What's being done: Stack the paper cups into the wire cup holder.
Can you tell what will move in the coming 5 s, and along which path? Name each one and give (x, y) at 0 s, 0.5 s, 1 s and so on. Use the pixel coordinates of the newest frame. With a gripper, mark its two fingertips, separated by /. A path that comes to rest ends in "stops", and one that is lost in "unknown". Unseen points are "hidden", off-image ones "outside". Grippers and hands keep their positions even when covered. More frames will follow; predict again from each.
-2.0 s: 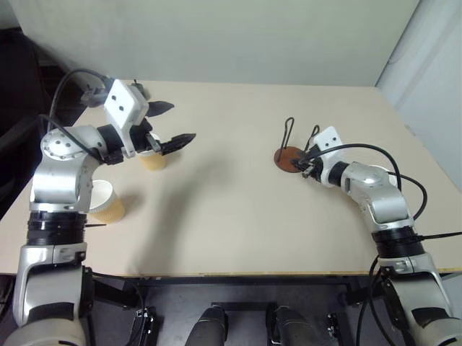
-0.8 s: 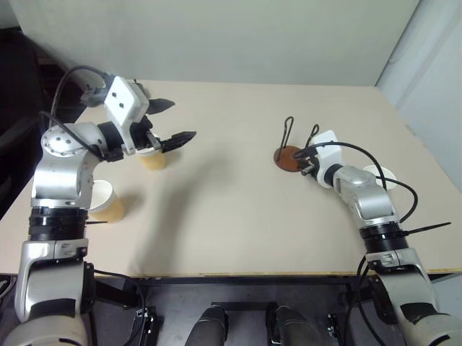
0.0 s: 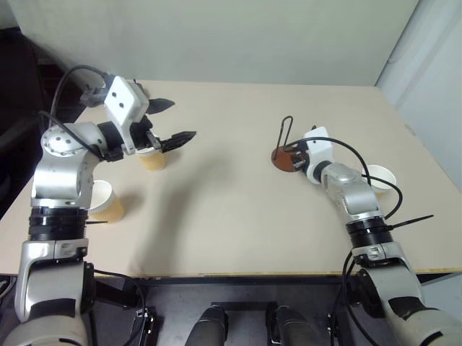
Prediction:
wire cup holder with wooden base: (292, 149) (290, 149) (284, 154) (273, 165) (263, 175) (262, 178) (263, 178) (263, 178) (263, 178) (266, 177) (266, 177)
left gripper: (175, 103)/(196, 132) (175, 103)/(196, 132) (176, 104)/(197, 133) (178, 103)/(198, 132) (179, 102)/(200, 131) (179, 101)/(199, 131) (179, 101)/(199, 130) (181, 103)/(201, 133) (198, 137)/(204, 167) (207, 146)/(208, 177) (214, 147)/(214, 178)
right gripper: (297, 149)/(294, 153) (296, 151)/(293, 154) (291, 157)/(289, 160) (283, 165)/(281, 169) (276, 173)/(274, 177) (275, 178)/(272, 183) (275, 179)/(272, 183) (279, 177)/(272, 187) (280, 176)/(274, 187) (305, 152)/(299, 164) (318, 152)/(313, 166)

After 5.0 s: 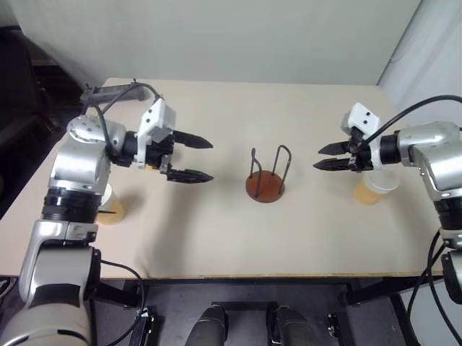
orange and white paper cup: (375, 184) (375, 184) (375, 184) (375, 184) (375, 184) (375, 184) (373, 183) (359, 167) (323, 121) (298, 122) (279, 145)
left gripper: (214, 147)/(214, 178) (218, 143)/(220, 174) (224, 137)/(226, 170) (230, 137)/(232, 169) (232, 137)/(233, 170) (232, 138)/(234, 171) (232, 139)/(233, 171) (226, 141)/(227, 173) (217, 143)/(218, 174) (219, 142)/(220, 172) (224, 141)/(225, 172)
right gripper: (318, 152)/(313, 166) (337, 159)/(333, 174) (354, 168)/(350, 183) (361, 171)/(358, 186) (369, 171)/(365, 185) (378, 178)/(375, 193) (373, 183)/(371, 195) (358, 169)/(356, 175) (326, 125)/(324, 132) (302, 125)/(300, 133) (284, 148)/(283, 156)

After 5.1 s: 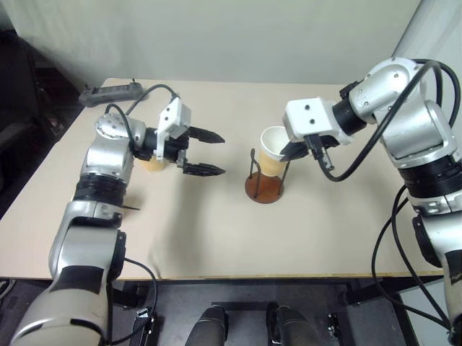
orange and white paper cup: (275, 150) (270, 160) (267, 174) stops
orange and white paper cup: (150, 151) (150, 151) (150, 151) (148, 153) (145, 153) (143, 153) (142, 154) (142, 154) (142, 154) (139, 152) (150, 142)
left gripper: (225, 141)/(226, 172) (226, 141)/(226, 171) (227, 141)/(227, 171) (197, 130)/(199, 162) (177, 130)/(181, 161) (161, 129)/(165, 161) (145, 129)/(150, 161) (143, 135)/(146, 167) (144, 138)/(146, 169) (141, 147)/(142, 167) (151, 145)/(152, 150)
right gripper: (280, 153)/(279, 161) (273, 155)/(275, 165) (266, 152)/(272, 169) (296, 139)/(299, 157) (296, 138)/(298, 156) (281, 131)/(282, 150) (266, 124)/(266, 143) (261, 123)/(262, 142) (261, 123)/(261, 142) (260, 122)/(260, 142) (265, 122)/(265, 142)

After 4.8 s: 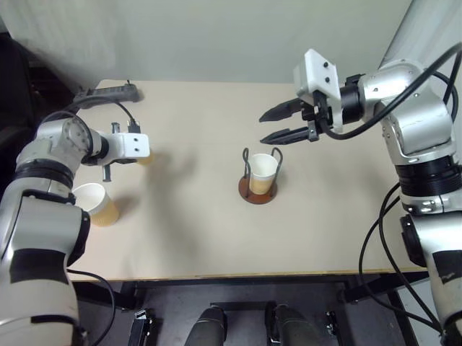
orange and white paper cup: (135, 149) (173, 133) (211, 118) (242, 104) (256, 111) (270, 120) (270, 129) (268, 140) (268, 150) (270, 164) (268, 169)
orange and white paper cup: (92, 206) hidden hidden hidden hidden hidden hidden (104, 205) (104, 205) (103, 206) (99, 207)
left gripper: (138, 151)/(138, 155) (171, 137)/(173, 142) (204, 123)/(207, 129) (233, 106)/(236, 116) (249, 111)/(250, 122) (264, 118)/(264, 130) (264, 127)/(262, 139) (263, 136)/(261, 148) (259, 141)/(253, 151) (246, 134)/(236, 153) (216, 119)/(204, 148)
right gripper: (258, 120)/(259, 141) (274, 124)/(275, 144) (289, 128)/(290, 147) (295, 132)/(297, 150) (299, 134)/(301, 152) (304, 138)/(306, 156) stops

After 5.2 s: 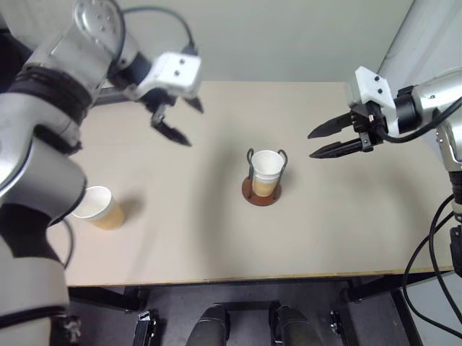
orange and white paper cup: (97, 208) (96, 208) (95, 208) (94, 209) (90, 210) (90, 210) (94, 208) (117, 199) (167, 175) (214, 138) (236, 133)
left gripper: (204, 112)/(191, 146) (157, 147)/(142, 178) (123, 168)/(107, 201) (103, 178)/(86, 211) (100, 172)/(83, 203) (97, 182)/(81, 207) (102, 195)/(99, 201) (130, 180)/(128, 186) (177, 155)/(175, 161) (222, 116)/(221, 123) (246, 109)/(244, 118)
right gripper: (308, 138)/(309, 156) (299, 142)/(302, 160) (293, 146)/(296, 163) (289, 148)/(292, 165) (288, 148)/(292, 166) (287, 148)/(292, 166) (288, 148)/(292, 166) (291, 145)/(294, 163) (288, 128)/(290, 147) (296, 131)/(298, 151) (307, 141)/(309, 160)

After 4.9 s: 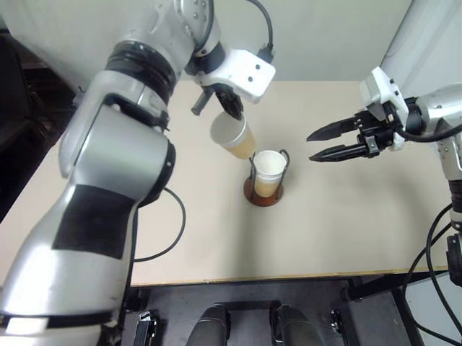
orange and white paper cup: (233, 135) (247, 126) (257, 128) (261, 133) (260, 139) (264, 144) (270, 154) (273, 167) (270, 167) stops
left gripper: (243, 111)/(241, 120) (257, 102)/(255, 111) (267, 103)/(264, 113) (271, 108)/(268, 118) (270, 115)/(266, 124) (274, 119)/(271, 128) (275, 122)/(267, 134) (279, 98)/(263, 131) (245, 50)/(251, 90) (168, 102)/(189, 119) (160, 128)/(182, 140)
right gripper: (306, 140)/(308, 159) (310, 145)/(312, 164) (309, 152)/(312, 171) (310, 152)/(313, 171) (310, 151)/(312, 171) (309, 151)/(311, 171) (309, 153)/(311, 172) (311, 152)/(313, 171) (323, 147)/(321, 164) (336, 135)/(329, 148) (338, 133)/(329, 143)

